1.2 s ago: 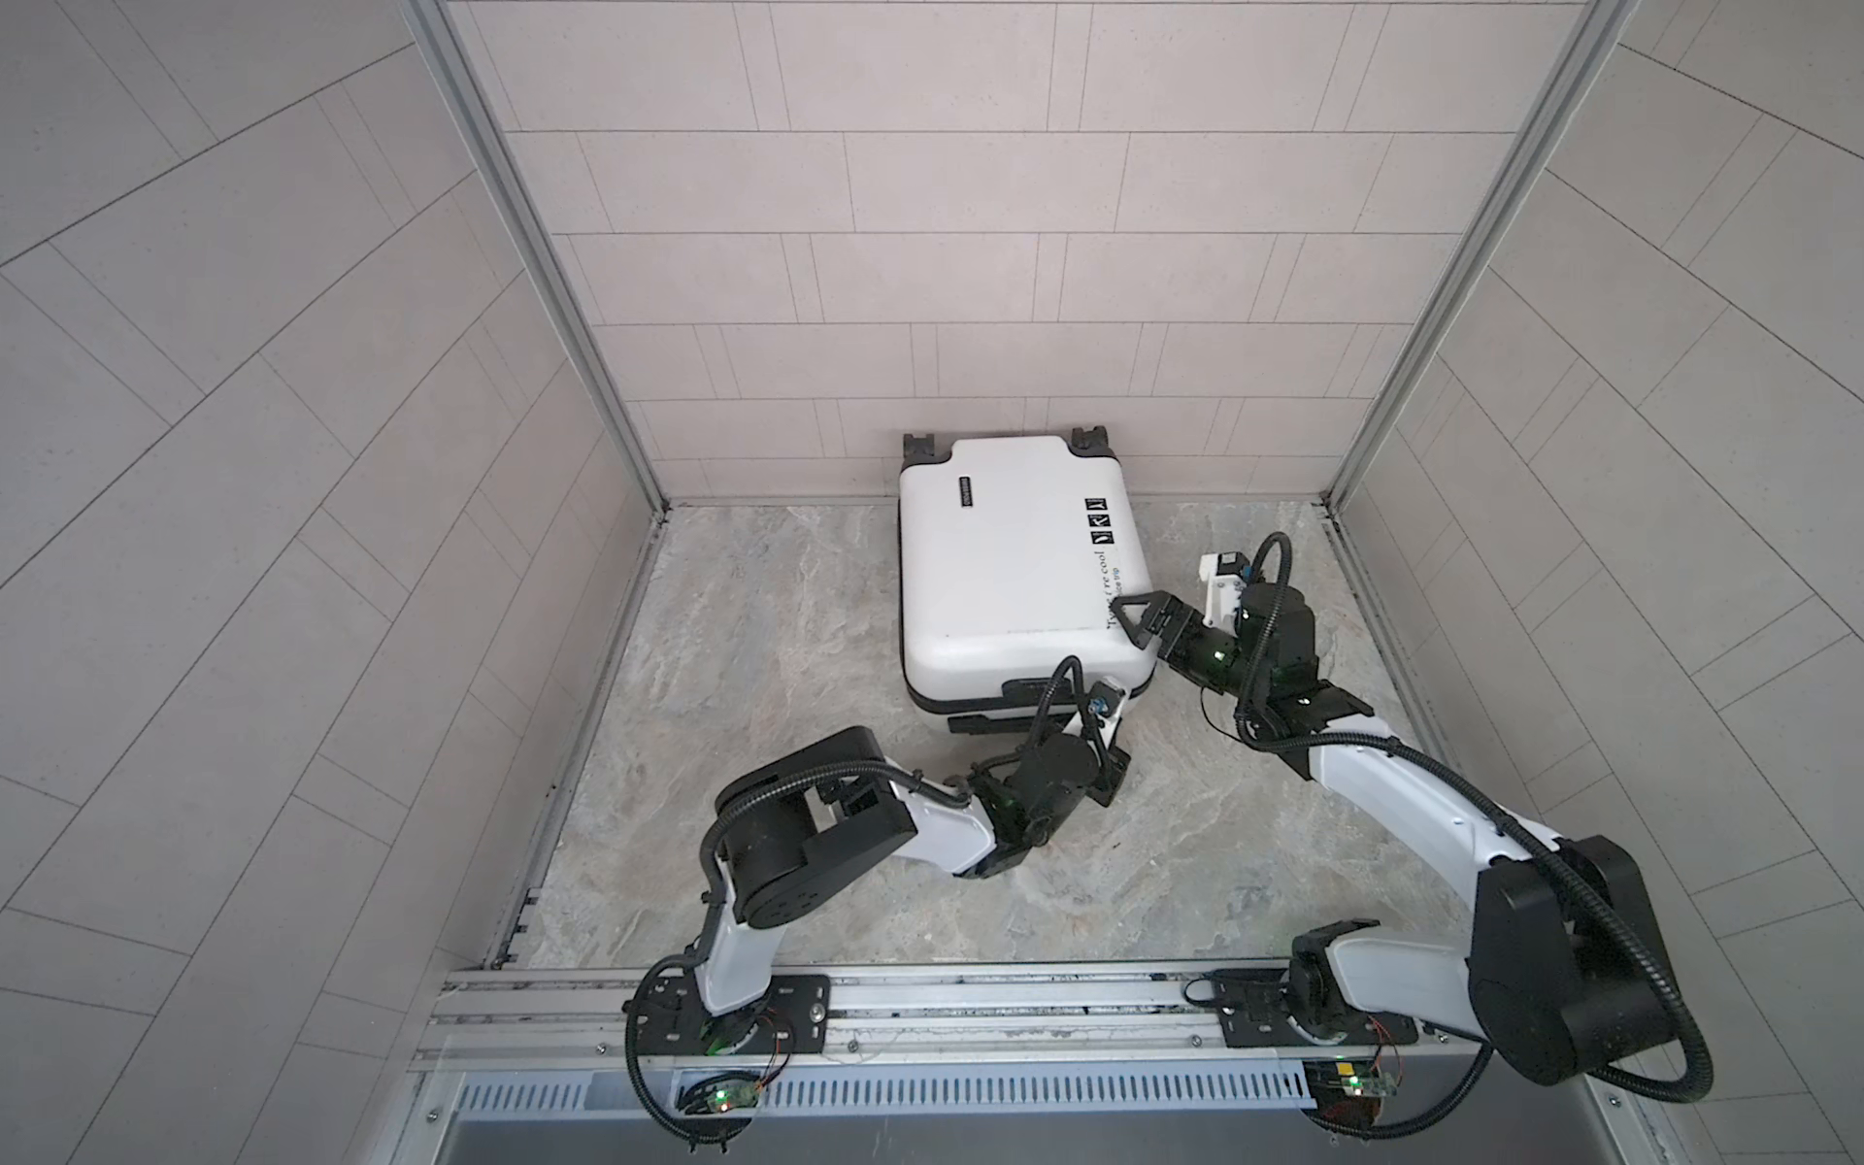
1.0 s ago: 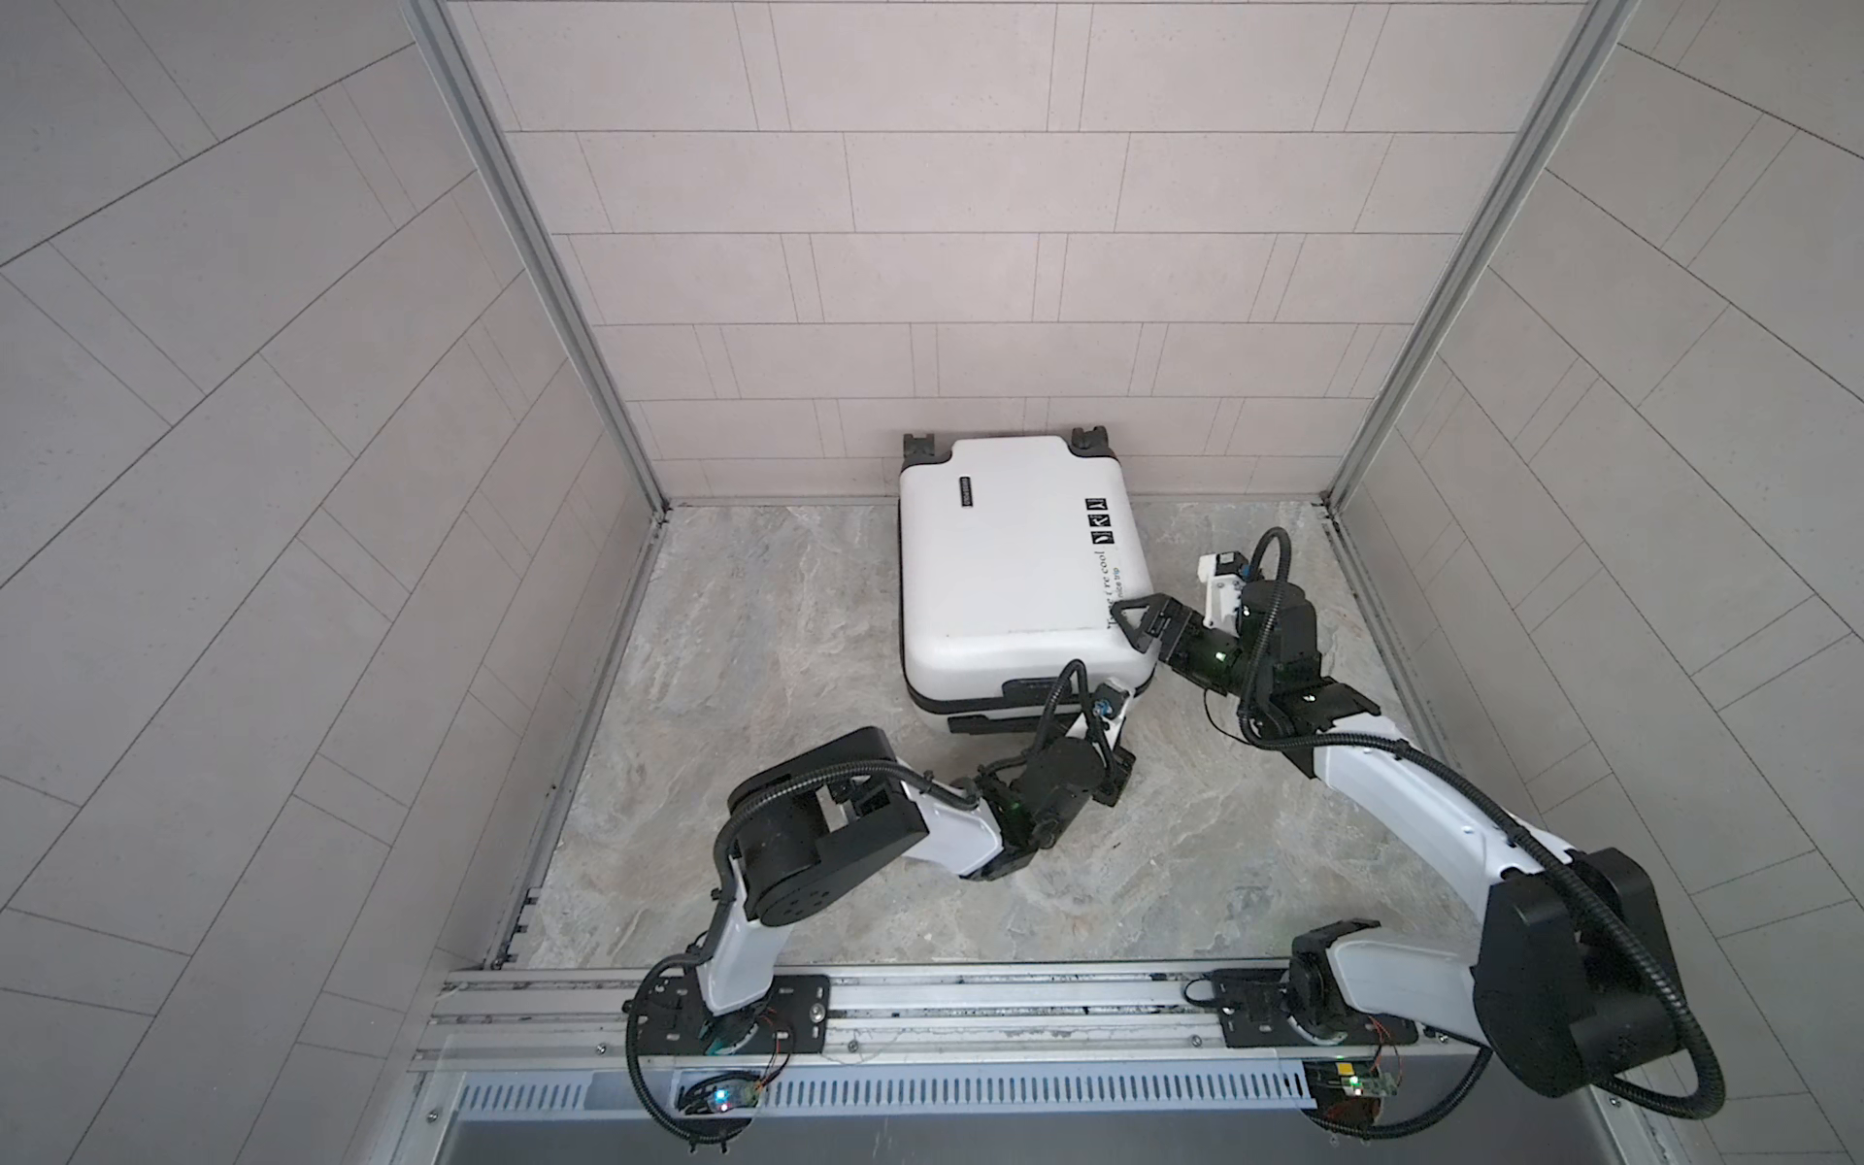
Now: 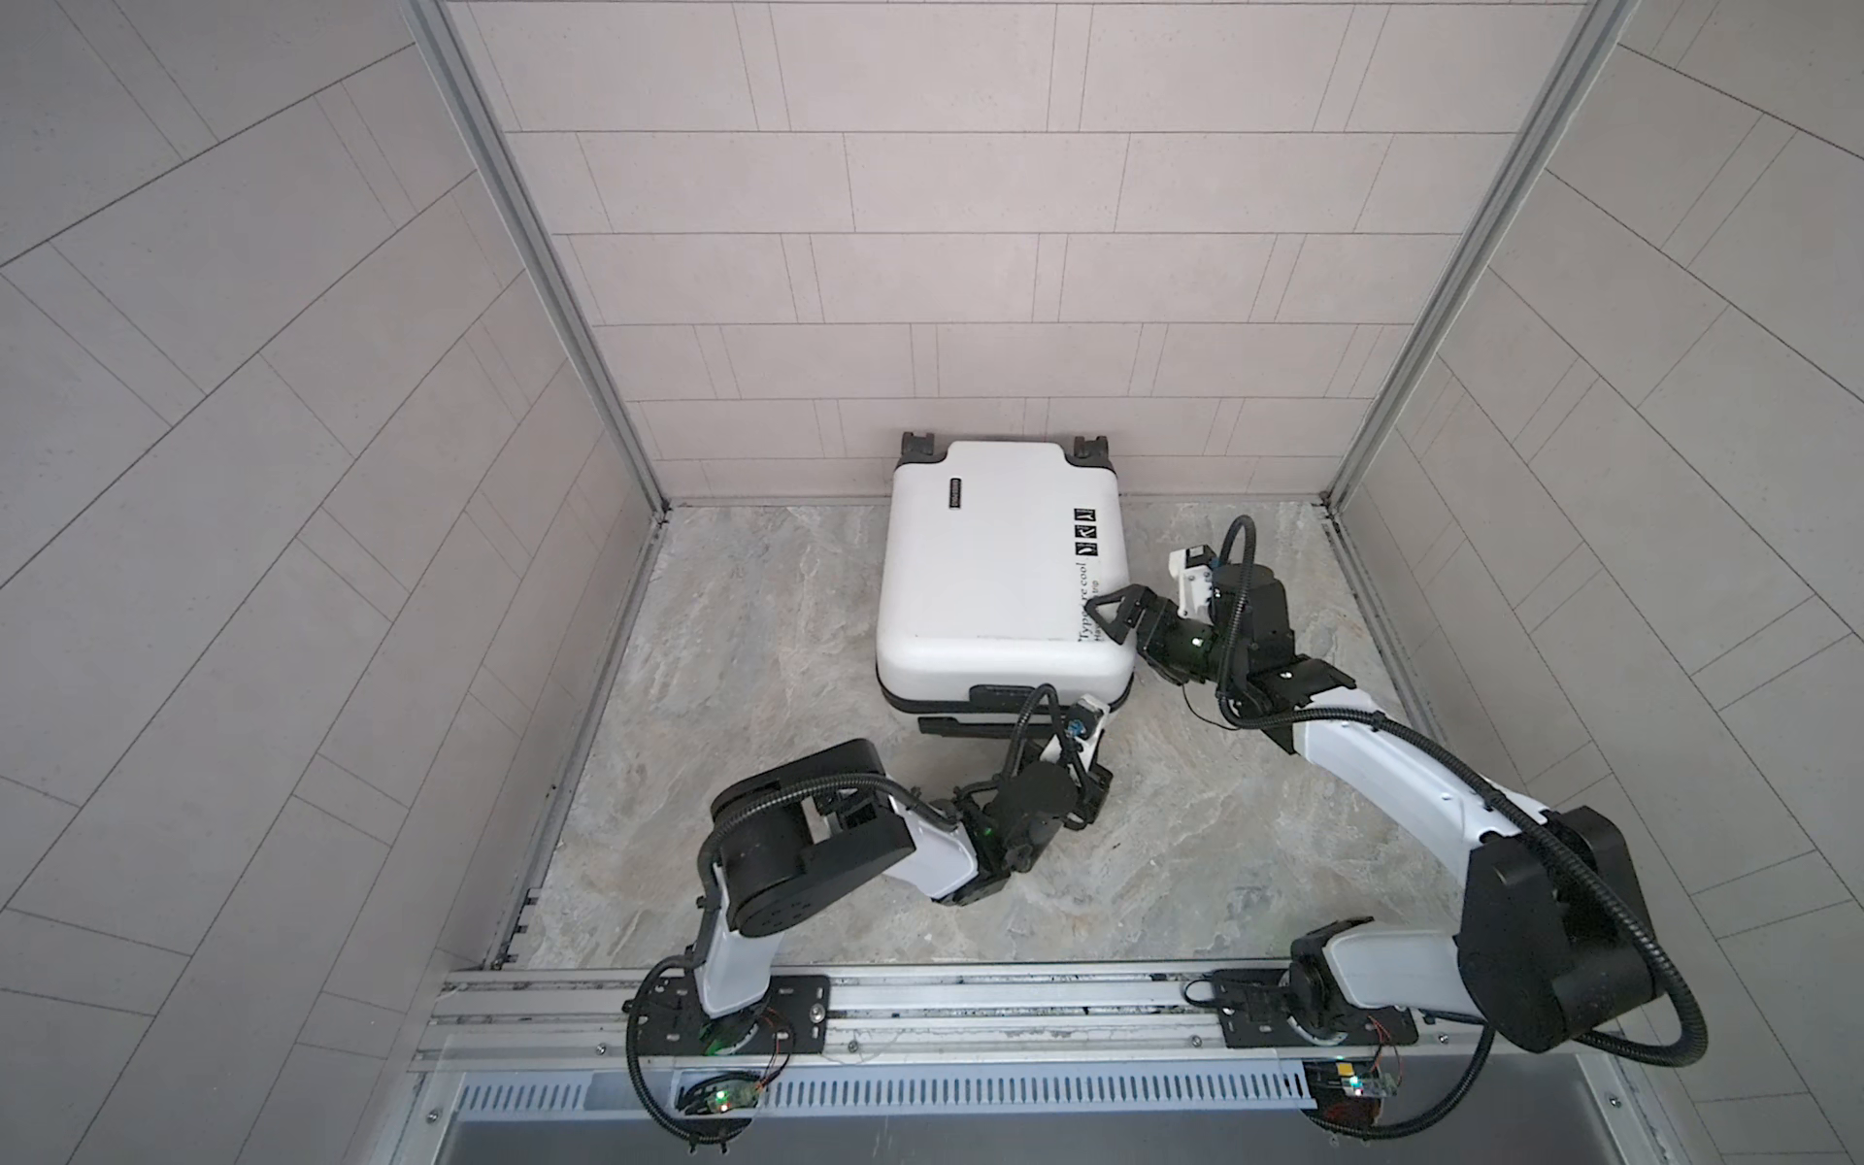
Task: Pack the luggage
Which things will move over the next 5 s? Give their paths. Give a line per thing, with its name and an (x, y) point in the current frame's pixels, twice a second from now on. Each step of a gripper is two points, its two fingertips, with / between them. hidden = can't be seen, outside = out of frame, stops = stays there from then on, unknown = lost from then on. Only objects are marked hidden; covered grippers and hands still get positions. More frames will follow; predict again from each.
white hard-shell suitcase: (1005, 582) (964, 582) (954, 580) (949, 580) (948, 580) (947, 580) (947, 580) (947, 580) (972, 574) (997, 569) (1008, 566)
left gripper: (1072, 725)/(1084, 731) (1031, 730)/(1043, 736) (1052, 718)/(1064, 723) (1066, 709)/(1081, 716) (1064, 703)/(1097, 715) (980, 642)/(1017, 659) (772, 498)/(792, 521) (786, 559)/(807, 594) (849, 562)/(864, 595) (911, 565)/(921, 597) (811, 571)/(872, 584)
right gripper: (1086, 603)/(1113, 641) (1034, 622)/(1059, 660) (1025, 617)/(1048, 655) (1037, 607)/(1059, 645) (1095, 572)/(1114, 610) (1144, 551)/(1158, 592) (1180, 553)/(1185, 600) (1177, 571)/(1183, 617) (1186, 575)/(1190, 621) (1195, 579)/(1198, 625) (1216, 582)/(1268, 609)

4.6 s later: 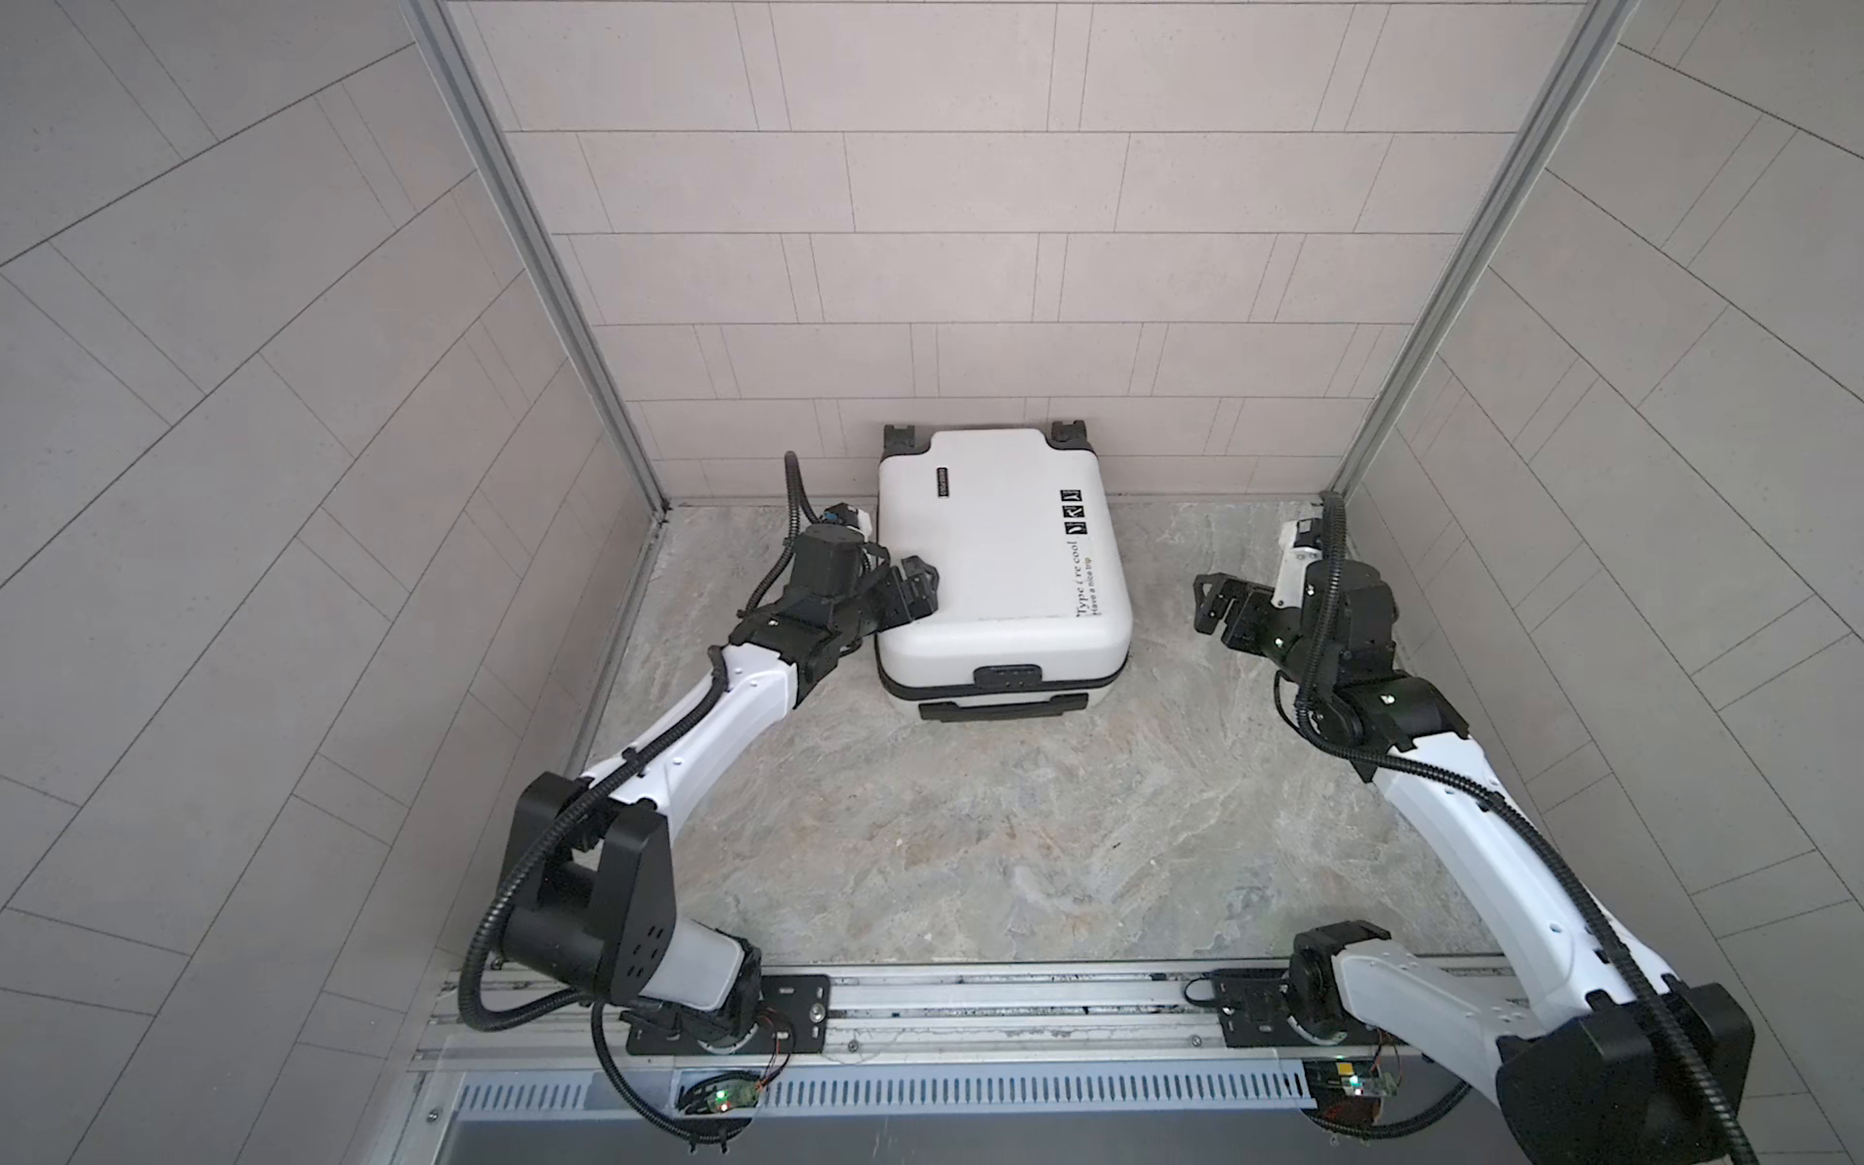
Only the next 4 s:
left gripper: (923, 565)/(932, 597) (783, 572)/(857, 581) (701, 609)/(811, 602) (708, 690)/(807, 682) (699, 667)/(798, 652) stops
right gripper: (1197, 580)/(1200, 626) (1221, 583)/(1286, 604) (1232, 599)/(1337, 607) (1223, 632)/(1337, 647) (1212, 629)/(1322, 635) (1212, 670)/(1319, 678) (1203, 658)/(1308, 664) stops

